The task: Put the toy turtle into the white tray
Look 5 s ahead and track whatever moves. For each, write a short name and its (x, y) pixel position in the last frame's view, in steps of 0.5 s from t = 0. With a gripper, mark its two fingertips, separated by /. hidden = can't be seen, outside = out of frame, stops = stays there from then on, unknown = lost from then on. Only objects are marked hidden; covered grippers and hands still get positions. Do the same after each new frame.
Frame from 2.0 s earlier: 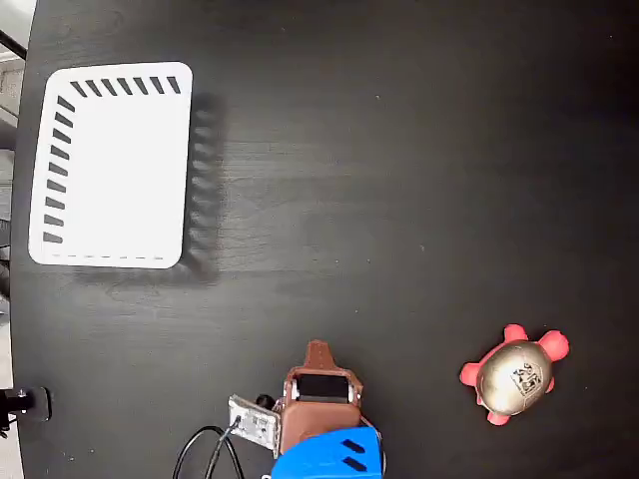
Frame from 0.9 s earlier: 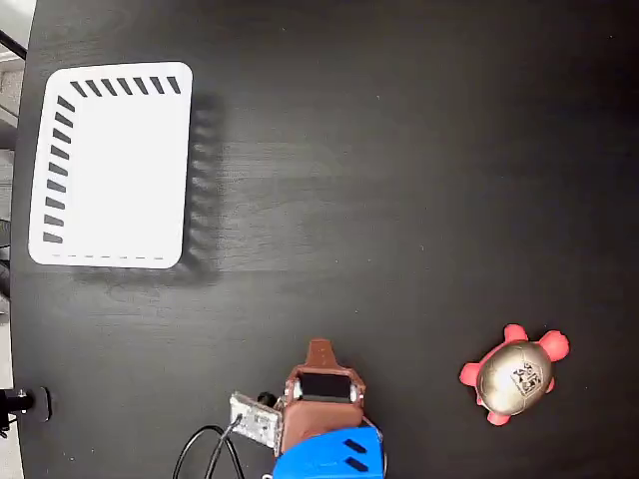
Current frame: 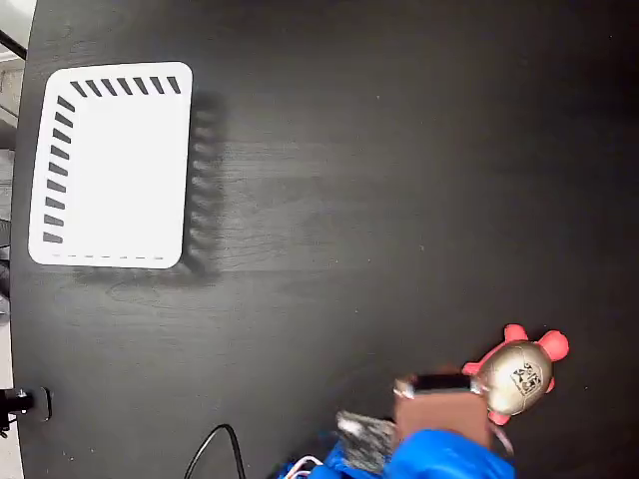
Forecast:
red toy turtle with gold shell: (515, 374) (515, 374) (515, 374) (515, 374) (515, 374) (515, 374) (519, 373) (522, 376) (501, 351) (432, 282) (295, 216)
brown robot gripper: (430, 384)/(430, 391) (481, 394)/(486, 410) (527, 370)/(534, 415) (541, 361)/(544, 420) (526, 350)/(532, 417) (513, 342)/(521, 411) (516, 338)/(524, 405) (520, 347)/(528, 405) (504, 322)/(508, 379) (440, 250)/(435, 312) (299, 184)/(300, 246)

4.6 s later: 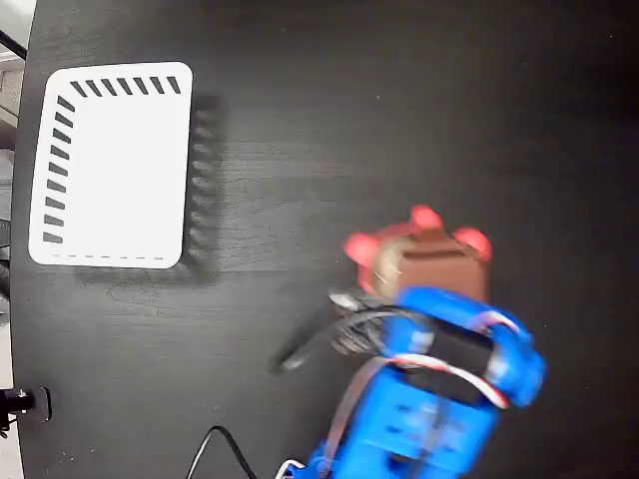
red toy turtle with gold shell: (416, 267) (265, 203) (114, 139) (103, 137) (113, 143) (121, 149) stops
brown robot gripper: (425, 235)/(419, 297) (267, 171)/(271, 233) (109, 107)/(122, 168) (89, 98)/(104, 164) (90, 97)/(106, 169) (90, 107)/(107, 179) (85, 159)/(102, 203) (167, 217)/(178, 247) (262, 277)/(266, 294) (314, 315)/(314, 324) (314, 326)/(314, 335)

